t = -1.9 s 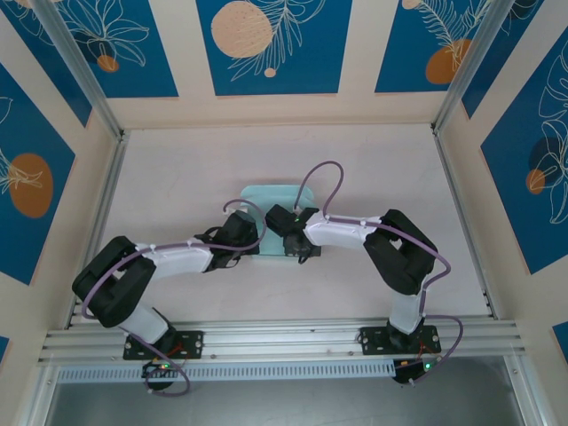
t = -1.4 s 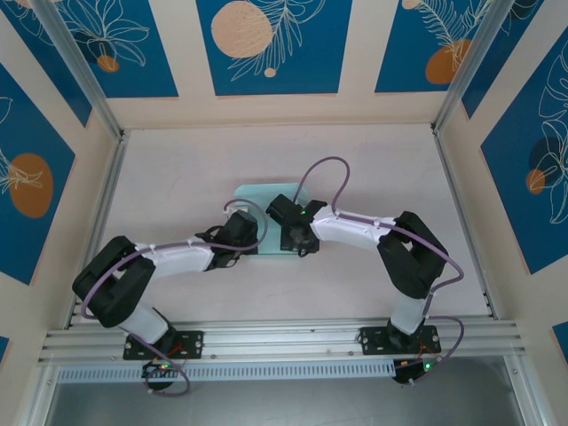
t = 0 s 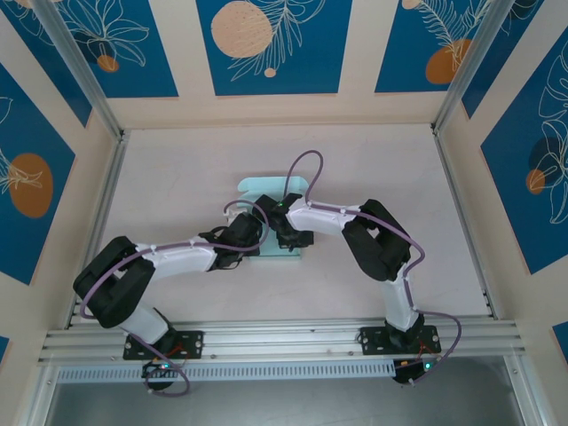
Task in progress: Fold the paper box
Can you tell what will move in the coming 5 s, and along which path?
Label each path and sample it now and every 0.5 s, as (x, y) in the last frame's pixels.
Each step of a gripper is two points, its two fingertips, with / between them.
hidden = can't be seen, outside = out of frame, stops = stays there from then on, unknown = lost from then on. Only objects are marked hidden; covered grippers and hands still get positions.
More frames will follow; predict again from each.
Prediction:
light blue paper box: (274, 219) (268, 220) (270, 221) (270, 221) (270, 221) (270, 221) (269, 222) (270, 223) (271, 222) (272, 224) (268, 229)
robot's left gripper: (247, 240)/(248, 239) (239, 239)/(245, 239) (234, 229)/(253, 226) (208, 188)/(234, 195) (218, 213)/(237, 221) (226, 206)/(240, 212) (231, 204)/(238, 206) (234, 208)/(240, 210) (245, 212)/(246, 212) stops
robot's right gripper: (302, 241)/(305, 241) (293, 243)/(308, 241) (287, 233)/(307, 231) (315, 194)/(332, 195) (299, 196)/(313, 193) (286, 199)/(301, 194) (284, 199)/(295, 195) (286, 206)/(298, 202) (291, 205)/(297, 203) (292, 209)/(297, 207) (289, 216)/(296, 214)

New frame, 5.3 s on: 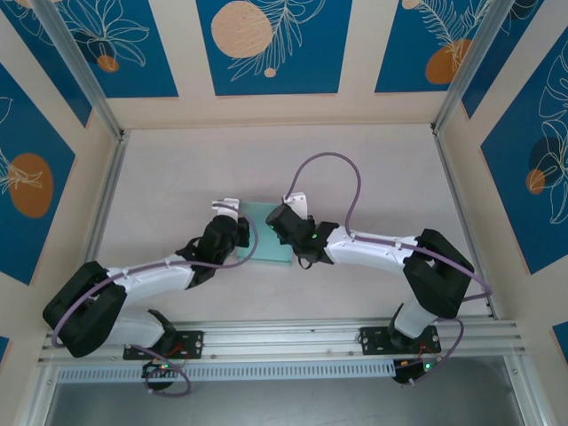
light blue paper box: (265, 233) (258, 239) (264, 239) (275, 232) (286, 226) (290, 224) (286, 230) (282, 235) (281, 237) stops
robot's left gripper: (243, 217)/(244, 217) (238, 221)/(238, 221) (243, 222)/(243, 222) (270, 201)/(270, 201) (272, 203)/(272, 203) (267, 208)/(267, 208) (261, 224)/(269, 227) (245, 220)/(268, 233) (216, 207)/(245, 219) (258, 175)/(281, 183) (274, 208)/(286, 211)
robot's right gripper: (289, 222)/(293, 221) (284, 233)/(287, 233) (290, 234)/(292, 234) (318, 204)/(319, 204) (318, 210)/(320, 210) (313, 215)/(315, 215) (310, 221)/(312, 221) (307, 225)/(309, 225) (306, 225)/(308, 225) (305, 227)/(307, 227) (302, 244)/(310, 243)

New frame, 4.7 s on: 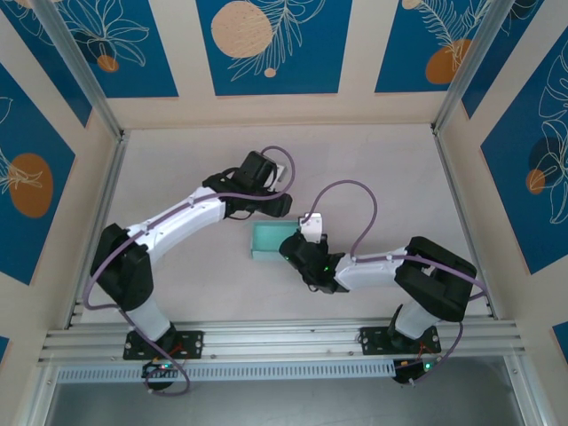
robot's left gripper: (268, 198)/(285, 204) (272, 221)/(282, 223) (271, 227)/(281, 228) (271, 229)/(280, 230) (263, 229)/(276, 230) (232, 222)/(257, 226) (232, 236)/(256, 244) (237, 244)/(261, 252) (238, 251)/(261, 257) (233, 240)/(260, 244) (236, 234)/(261, 236)
robot's right gripper: (305, 229)/(306, 229) (301, 250)/(315, 248) (291, 259)/(314, 253) (302, 245)/(326, 244) (301, 247)/(318, 250) (285, 252)/(305, 254) (279, 255)/(300, 258) (279, 258)/(300, 260) (277, 256)/(297, 260) (279, 254)/(297, 257) (277, 254)/(298, 255)

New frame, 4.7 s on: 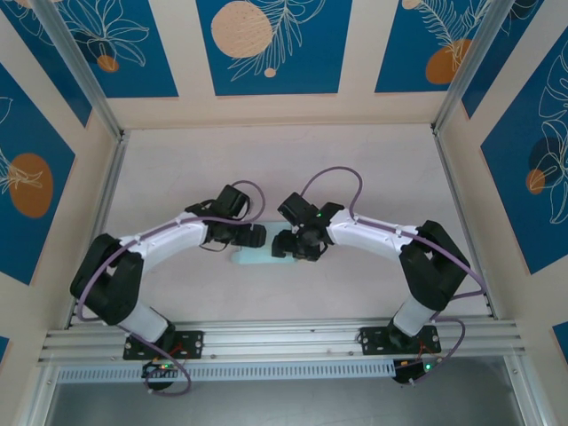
robot's left gripper: (234, 235)/(259, 238) (238, 233)/(260, 236) (242, 233)/(259, 233) (243, 232)/(258, 232) (233, 232)/(258, 234) (228, 251)/(253, 254) (229, 248)/(254, 252) (232, 246)/(256, 251) (236, 249)/(258, 254) (239, 250)/(256, 253) (239, 249)/(250, 250)

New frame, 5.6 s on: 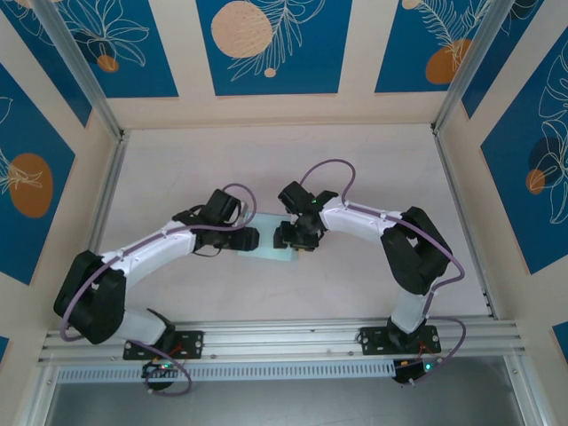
robot's left gripper: (234, 239)/(254, 241) (219, 223)/(239, 221) (218, 219)/(235, 213) (212, 223)/(229, 216) (207, 218)/(225, 210) (196, 217)/(214, 209) (205, 229)/(221, 222) (222, 208)/(236, 214) (232, 203)/(240, 211) (236, 209)/(241, 213) (238, 209)/(241, 212)
robot's right gripper: (280, 246)/(297, 248) (274, 249)/(294, 240) (264, 269)/(276, 248) (270, 256)/(275, 245) (269, 246)/(270, 245) (269, 227)/(269, 226) (278, 232)/(279, 231) (273, 230)/(274, 230) stops

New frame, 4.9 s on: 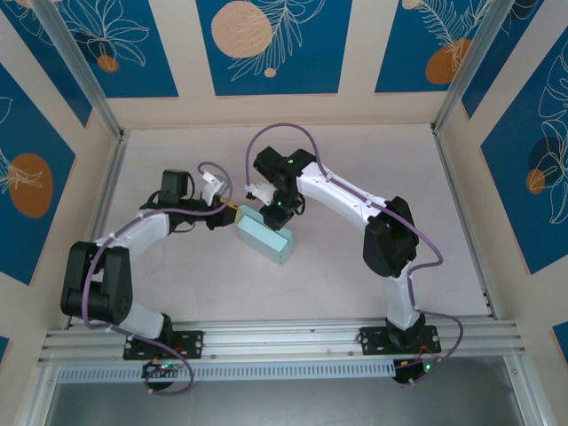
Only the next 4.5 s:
light blue paper box: (265, 235) (265, 235) (266, 233) (267, 231) (268, 229) (267, 229) (267, 229) (265, 233) (268, 228) (274, 220)
robot's left gripper: (237, 209)/(241, 212) (241, 211)/(241, 212) (240, 218)/(241, 218) (239, 217)/(239, 217) (238, 217)/(238, 217) (237, 217)/(238, 217) (238, 219)/(238, 219) (236, 222)/(236, 222) (240, 215)/(240, 215) (250, 211)/(251, 211)
robot's right gripper: (273, 227)/(273, 226) (272, 227)/(275, 224) (282, 211)/(299, 202) (306, 212)/(318, 210) (296, 215)/(305, 213) (295, 216)/(296, 215) (293, 211)/(294, 211) (291, 215)/(292, 215) (294, 210)/(295, 210) (303, 201)/(304, 200)

